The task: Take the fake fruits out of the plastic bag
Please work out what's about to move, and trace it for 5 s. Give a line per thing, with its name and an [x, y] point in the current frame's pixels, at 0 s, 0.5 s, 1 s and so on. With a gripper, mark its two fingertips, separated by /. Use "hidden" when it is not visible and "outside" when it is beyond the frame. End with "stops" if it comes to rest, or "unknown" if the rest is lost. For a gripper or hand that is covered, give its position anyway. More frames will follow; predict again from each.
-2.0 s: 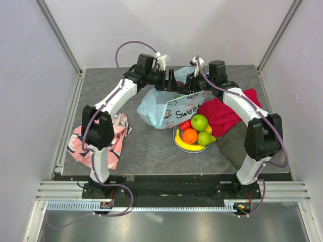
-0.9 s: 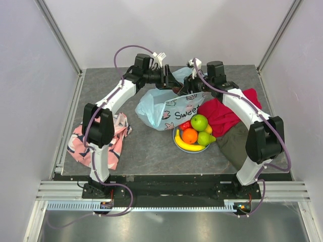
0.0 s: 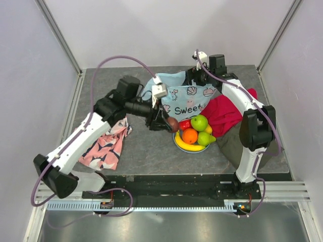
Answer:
dark red round fruit: [172, 125] [174, 126] [175, 125] [175, 125] [175, 127] [176, 128] [177, 128] [178, 128] [178, 129] stops
robot's left gripper: [171, 119]/[172, 128] [173, 124]/[176, 130] [175, 121]/[178, 126] [176, 120]/[181, 124] [173, 123]/[177, 128] [176, 129]/[180, 134] [176, 124]/[181, 129] [177, 125]/[182, 129] stops
robot's right gripper: [182, 87]/[194, 81] [182, 88]/[193, 83] [182, 88]/[193, 83] [182, 91]/[194, 86] [178, 91]/[189, 86] [174, 91]/[185, 86] stops

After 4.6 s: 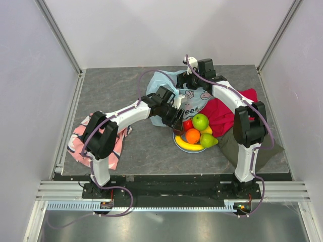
light blue plastic bag: [178, 97] [177, 97] [177, 98] [176, 98] [176, 98] [176, 98] [175, 97] [174, 97] [172, 98] [167, 97] [166, 96]
dark red round fruit: [178, 130] [178, 131] [179, 132] [180, 133] [181, 134] [178, 133] [175, 132] [163, 134] [143, 138] [130, 144] [130, 148]
robot's left gripper: [176, 127]/[182, 130] [177, 128]/[183, 131] [175, 127]/[185, 132] [176, 128]/[182, 131] [178, 130]/[183, 132] [176, 129]/[186, 133] [172, 126]/[183, 132] [168, 125]/[179, 131] [148, 132]/[160, 140] [131, 132]/[143, 138] [126, 135]/[135, 145]

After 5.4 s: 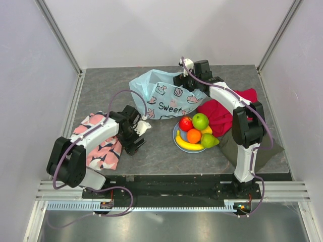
dark red round fruit: [132, 149] [133, 145] [172, 131] [184, 133] [184, 134] [182, 135] stops
robot's left gripper: [125, 143]/[132, 154] [130, 142]/[136, 149] [172, 125]/[177, 133] [180, 131]/[185, 137] [181, 133]/[186, 138] [180, 131]/[187, 138] [180, 132]/[187, 139] [180, 132]/[187, 137] [178, 131]/[189, 138] [176, 127]/[187, 135] [164, 94]/[177, 103]
robot's right gripper: [172, 93]/[183, 87] [172, 95]/[183, 89] [173, 96]/[183, 90] [173, 96]/[184, 89] [173, 96]/[184, 89] [173, 96]/[184, 90] [173, 96]/[184, 90] [173, 96]/[184, 90] [173, 96]/[184, 90] [173, 97]/[184, 90] [174, 100]/[185, 93]

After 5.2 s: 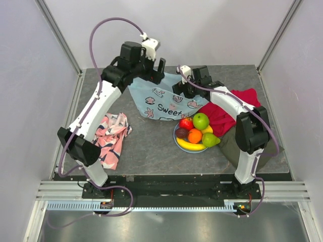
light blue plastic bag: [166, 98] [163, 106] [159, 109] [160, 92] [157, 99] [158, 101] [159, 99] [160, 100] [158, 104] [157, 109] [155, 112]
green grape bunch: hidden [176, 104] [172, 104] hidden [157, 96] [153, 97] [155, 98] [156, 99] hidden hidden hidden
robot's left gripper: [148, 69]/[164, 76] [142, 96]/[145, 97] [141, 109]/[141, 109] [144, 57]/[144, 57] [139, 115]/[139, 115] [144, 94]/[144, 94] [148, 99]/[148, 99] [155, 116]/[155, 116] [159, 116]/[159, 116] [168, 120]/[168, 120] [165, 126]/[165, 126]
robot's right gripper: [173, 102]/[183, 94] [168, 108]/[178, 99] [170, 102]/[181, 93] [176, 79]/[189, 71] [167, 117]/[177, 106] [162, 104]/[169, 97] [159, 100]/[166, 96] [158, 96]/[168, 91] [155, 98]/[165, 94] [152, 102]/[161, 98] [145, 112]/[154, 108]

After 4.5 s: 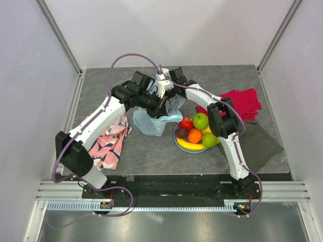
light blue plastic bag: [157, 108] [155, 112] [153, 114] [153, 107] [153, 100] [153, 95] stops
green grape bunch: hidden hidden hidden hidden hidden [189, 112] [191, 120] [191, 124] [190, 127] [191, 131] [190, 132]
robot's left gripper: [169, 119]/[169, 119] [165, 126]/[165, 126] [161, 121]/[161, 121] [150, 118]/[150, 118] [144, 112]/[144, 112] [139, 106]/[140, 107] [139, 106]/[140, 107] [139, 106]/[140, 107] [140, 107]/[141, 108] [134, 104]/[147, 110] [163, 131]/[163, 131]
robot's right gripper: [153, 101]/[161, 97] [146, 113]/[155, 108] [151, 109]/[151, 108] [159, 96]/[159, 96] [176, 92]/[176, 92] [191, 105]/[191, 105] [195, 117]/[195, 117] [193, 121]/[193, 121] [191, 122]/[191, 122] [192, 125]/[192, 125] [191, 126]/[191, 126]

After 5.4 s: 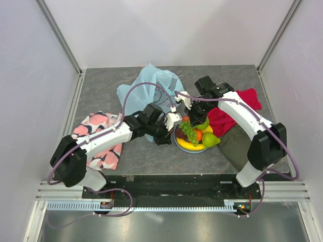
light blue plastic bag: [150, 96] [150, 96] [150, 96] [150, 96] [150, 96] [150, 96] [150, 96] [150, 96] [148, 95] [146, 93] [145, 90]
dark red round fruit: [182, 133] [182, 133] [182, 133] [182, 132] [182, 132] hidden hidden hidden hidden hidden [158, 114]
green grape bunch: [189, 133] [189, 132] [188, 132] [189, 134] [189, 138] [186, 139] [182, 141] [176, 142] [168, 142] stops
robot's left gripper: [171, 142]/[171, 142] [174, 137]/[174, 137] [176, 137]/[176, 137] [176, 137]/[176, 137] [177, 137]/[177, 137] [177, 138]/[177, 138] [175, 139]/[175, 139] [157, 125]/[163, 133] [147, 120]/[157, 128] [144, 114]/[155, 122] [150, 114]/[157, 119]
robot's right gripper: [191, 126]/[191, 126] [190, 124]/[190, 124] [190, 125]/[190, 125] [190, 125]/[190, 125] [189, 129]/[193, 121] [189, 127]/[193, 118] [188, 127]/[193, 117] [189, 123]/[195, 113] [188, 120]/[194, 110] stops

